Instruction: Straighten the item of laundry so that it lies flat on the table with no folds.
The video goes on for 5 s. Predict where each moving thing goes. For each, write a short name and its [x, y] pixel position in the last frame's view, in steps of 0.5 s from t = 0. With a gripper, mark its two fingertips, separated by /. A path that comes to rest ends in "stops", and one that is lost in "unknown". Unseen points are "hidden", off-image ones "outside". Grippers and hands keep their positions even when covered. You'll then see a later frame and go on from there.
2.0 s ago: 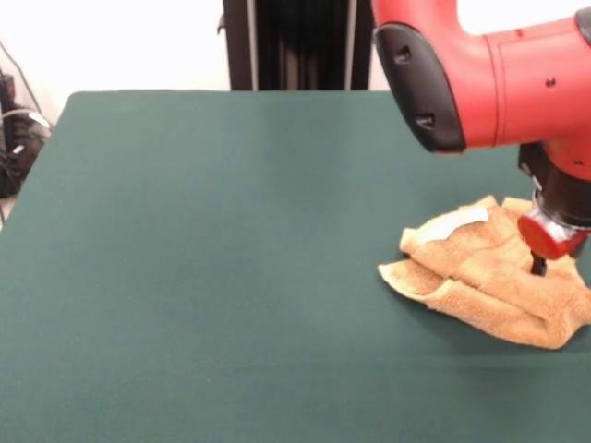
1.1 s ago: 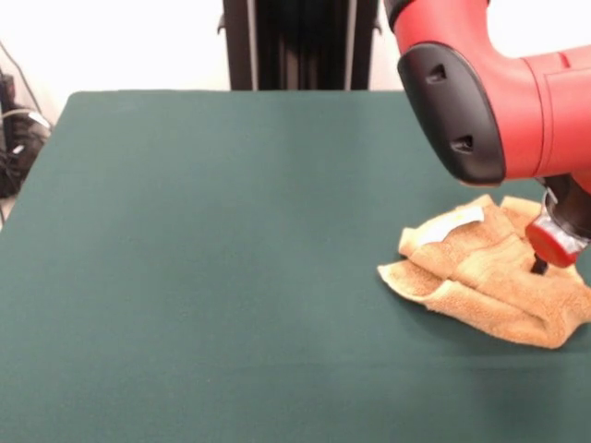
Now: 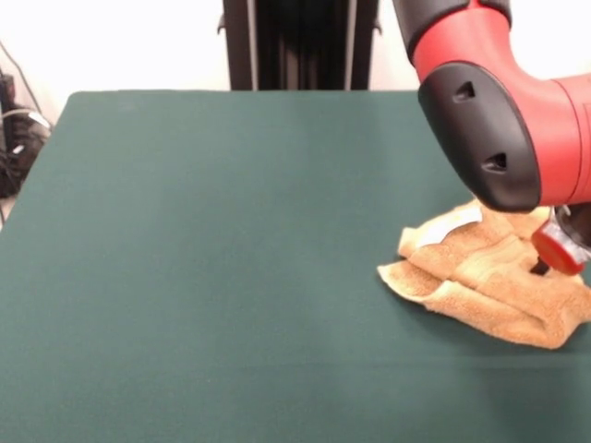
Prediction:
orange towel: [501, 272] [501, 272] [514, 287] stops
gripper: [576, 254]/[549, 276] [569, 280]/[569, 280] [582, 303]/[582, 303] [585, 303]/[585, 303] [584, 303]/[584, 303] [588, 291]/[588, 291] [567, 214]/[567, 214] [558, 207]/[558, 207] [546, 234]/[546, 234] [527, 256]/[527, 256] [534, 284]/[508, 312]

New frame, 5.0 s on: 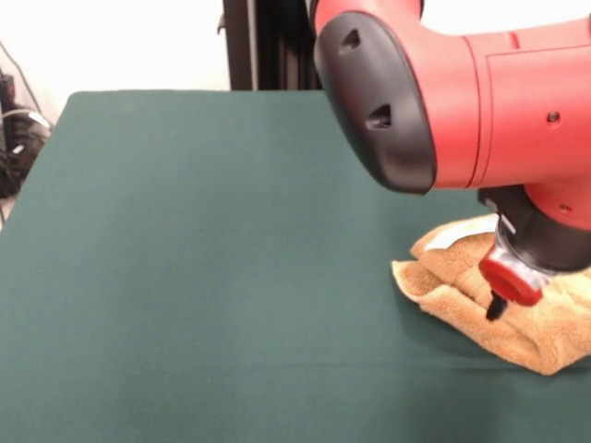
gripper: [534, 283]/[507, 311] [543, 302]/[519, 332] [543, 302]/[519, 332] [534, 274]/[512, 304] [528, 233]/[506, 262] [520, 225]/[499, 254] [518, 219]/[498, 245] [513, 213]/[491, 235] [520, 226]/[496, 243] [525, 235]/[502, 249] [526, 241]/[501, 252]

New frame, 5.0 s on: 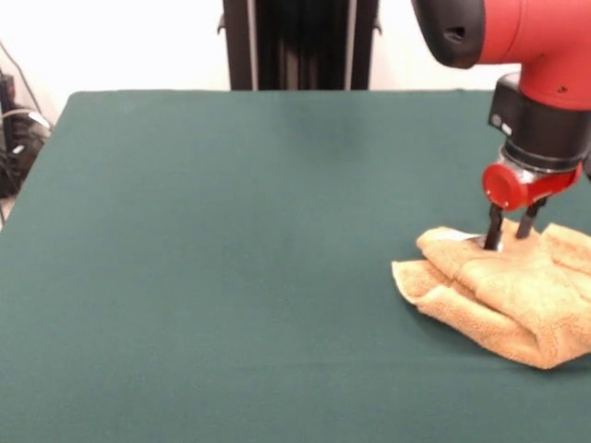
orange towel: [515, 290] [515, 289] [514, 285] [513, 285] [513, 281] [506, 256] [504, 255] [501, 249] [500, 243] [473, 209] [434, 150]
gripper: [526, 242]/[501, 252] [527, 240]/[502, 247] [508, 241]/[508, 241] [501, 238]/[501, 238] [497, 220]/[497, 220] [489, 174]/[489, 174] [489, 164]/[489, 164] [477, 144]/[477, 144] [472, 122]/[472, 122] [473, 82]/[473, 82] outside

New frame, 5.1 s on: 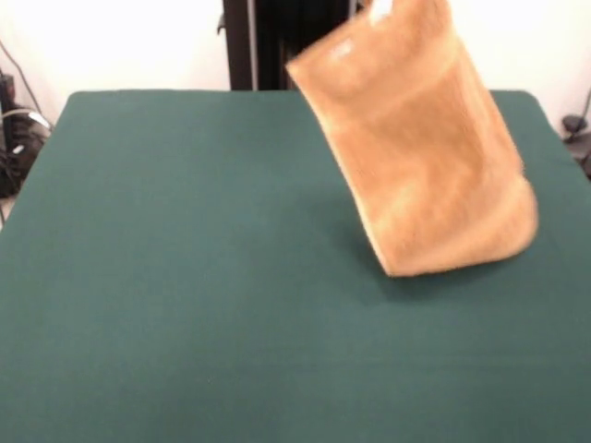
orange towel: [426, 138] [274, 57] [273, 25] [306, 12] [390, 8] [458, 18] [444, 54] [448, 79] [481, 116] [494, 142] [473, 151]

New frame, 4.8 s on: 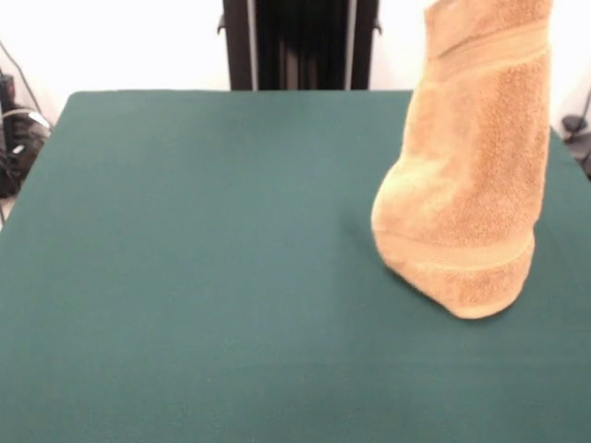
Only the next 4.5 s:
orange towel: [472, 153] [476, 145] [462, 118] [434, 94] [428, 94] [440, 99] [473, 140] [468, 180] [458, 194] [444, 172]
gripper: outside outside outside outside outside outside outside outside [504, 31]/[504, 31] outside

